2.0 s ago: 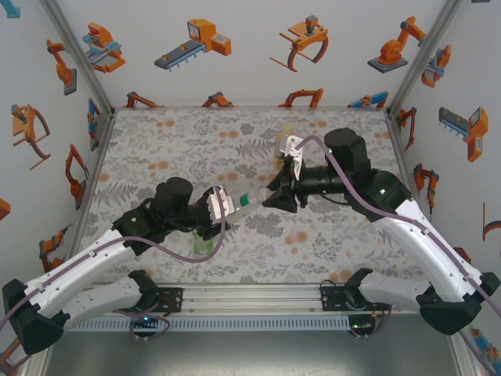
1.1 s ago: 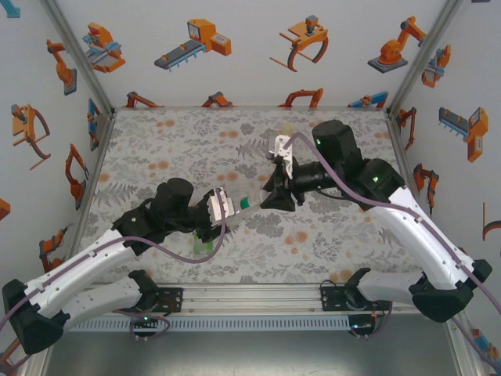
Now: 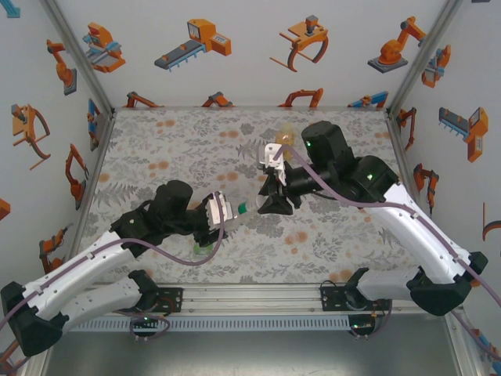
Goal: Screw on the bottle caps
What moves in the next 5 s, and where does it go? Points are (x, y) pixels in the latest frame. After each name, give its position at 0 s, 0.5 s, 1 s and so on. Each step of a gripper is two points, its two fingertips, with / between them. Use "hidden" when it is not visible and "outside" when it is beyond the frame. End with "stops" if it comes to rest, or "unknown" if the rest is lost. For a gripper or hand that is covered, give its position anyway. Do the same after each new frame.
clear bottle with green-white label: (240, 214) (241, 217) (243, 221) (241, 218) (238, 216) (240, 210) (243, 204) (246, 199) (247, 198) (247, 199) (250, 203)
white bottle cap: (261, 201) (261, 204) (262, 209) (259, 206) (256, 203) (257, 197) (259, 190) (262, 186) (265, 186) (266, 187) (271, 191)
robot's left gripper: (232, 212)/(235, 230) (232, 215)/(235, 233) (236, 222)/(237, 240) (234, 223)/(235, 241) (232, 217)/(235, 234) (233, 212)/(237, 228) (241, 199)/(245, 217) (240, 195)/(245, 212) (236, 194)/(242, 211) (234, 194)/(240, 212) (238, 198)/(242, 216)
robot's right gripper: (251, 203)/(251, 189) (251, 209)/(250, 194) (253, 216)/(251, 200) (251, 215)/(249, 200) (249, 190)/(257, 185) (258, 181)/(267, 188) (257, 172)/(273, 180) (265, 158)/(279, 162) (264, 165)/(276, 174) (266, 168)/(275, 176) (263, 172)/(273, 174)

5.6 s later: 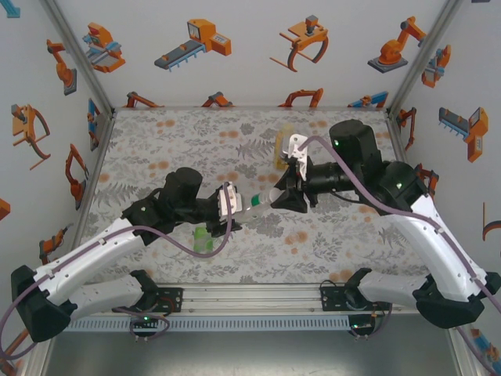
clear bottle with green-white label: (254, 208) (255, 211) (253, 213) (252, 215) (252, 218) (253, 221) (253, 217) (254, 212) (257, 213) stops
white bottle cap: (276, 195) (283, 204) (278, 204) (275, 205) (275, 209) (275, 213) (273, 208) (273, 202) (278, 203) stops
robot's left gripper: (246, 204)/(248, 223) (245, 208)/(246, 227) (244, 210)/(244, 230) (244, 212)/(244, 231) (244, 214)/(244, 233) (246, 218)/(244, 237) (244, 216)/(244, 235) (247, 210)/(248, 227) (252, 207)/(253, 226) (254, 210)/(254, 229) (252, 212)/(252, 232)
robot's right gripper: (267, 194)/(269, 180) (277, 214)/(275, 196) (270, 211)/(268, 194) (267, 213)/(264, 196) (269, 217)/(265, 199) (270, 222)/(266, 204) (267, 211)/(268, 197) (276, 186)/(284, 192) (275, 178)/(289, 189) (276, 185)/(289, 170) (271, 209)/(272, 185)

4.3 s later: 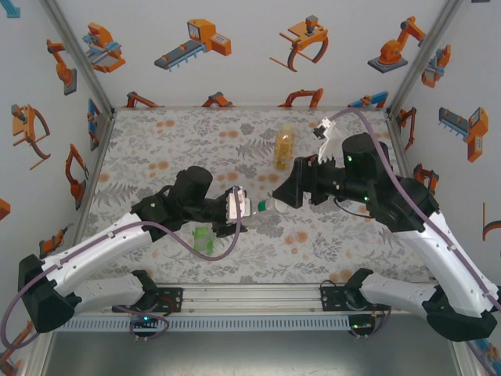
robot's right gripper: (278, 175)/(294, 171) (271, 201)/(274, 179) (273, 216)/(271, 191) (270, 211)/(270, 197) (273, 188)/(281, 186) (280, 184)/(288, 191) (276, 181)/(291, 173) (273, 220)/(271, 193) (270, 217)/(268, 199) (266, 202)/(271, 189) (275, 182)/(285, 186)

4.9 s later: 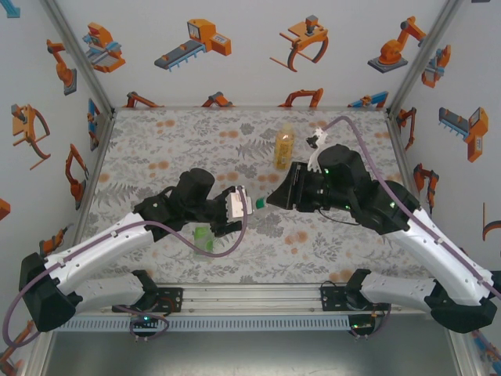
clear bottle with green-white label: (257, 210) (256, 207) (253, 189) (252, 173) (257, 165) (261, 158) stops
white bottle cap: (272, 201) (273, 196) (268, 171) (264, 149) (264, 143) (263, 138) stops
robot's left gripper: (250, 206)/(251, 224) (247, 202)/(250, 220) (242, 190)/(249, 218) (217, 180)/(233, 203) (193, 183)/(213, 193) (183, 190)/(204, 194) (177, 194)/(198, 195) (172, 209)/(194, 205) (192, 224)/(216, 222) (198, 235)/(219, 234) (198, 240)/(215, 237)
robot's right gripper: (273, 183)/(284, 185) (276, 179)/(286, 185) (267, 163)/(278, 167) (260, 131)/(272, 132) (261, 128)/(272, 128) (260, 125)/(272, 125) (257, 124)/(273, 124) (262, 115)/(282, 115) (277, 135)/(302, 135) (282, 140)/(306, 140) (282, 144)/(304, 146)

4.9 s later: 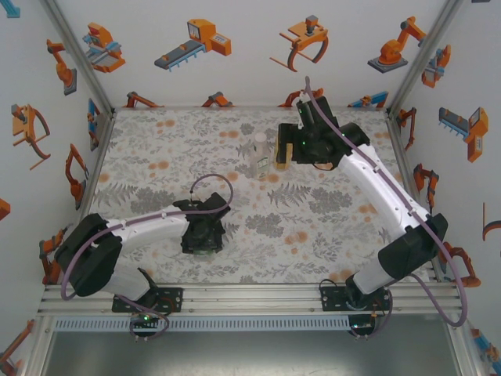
clear bottle with lime-green label: (204, 240) (204, 238) (221, 211) (240, 201) stops
robot's left gripper: (198, 239)/(215, 237) (198, 239)/(213, 237) (214, 212)/(228, 214) (242, 198)/(249, 209) stops
robot's right gripper: (281, 145)/(305, 146) (287, 147)/(305, 148) (296, 172)/(311, 173) (285, 196)/(299, 197) (289, 220)/(302, 221) (287, 220)/(299, 221) (287, 221)/(299, 222) (288, 222)/(299, 224) (288, 223)/(299, 225) (290, 225)/(301, 227) (294, 225)/(301, 227)

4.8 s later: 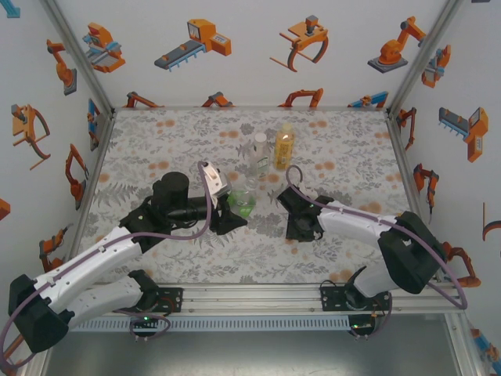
clear bottle with lime-green label: (243, 201) (243, 201) (244, 201) (241, 198) (237, 195) (234, 195) stops
robot's left gripper: (244, 198)/(249, 212) (244, 199)/(249, 212) (245, 198)/(250, 212) (246, 199)/(251, 212) (239, 191)/(246, 203) (235, 190)/(243, 201) stops
robot's right gripper: (292, 226)/(301, 228) (294, 224)/(300, 226) (296, 223)/(301, 227) (304, 225)/(314, 231) (304, 216)/(315, 220) (298, 221)/(311, 223) (295, 221)/(307, 224) stops

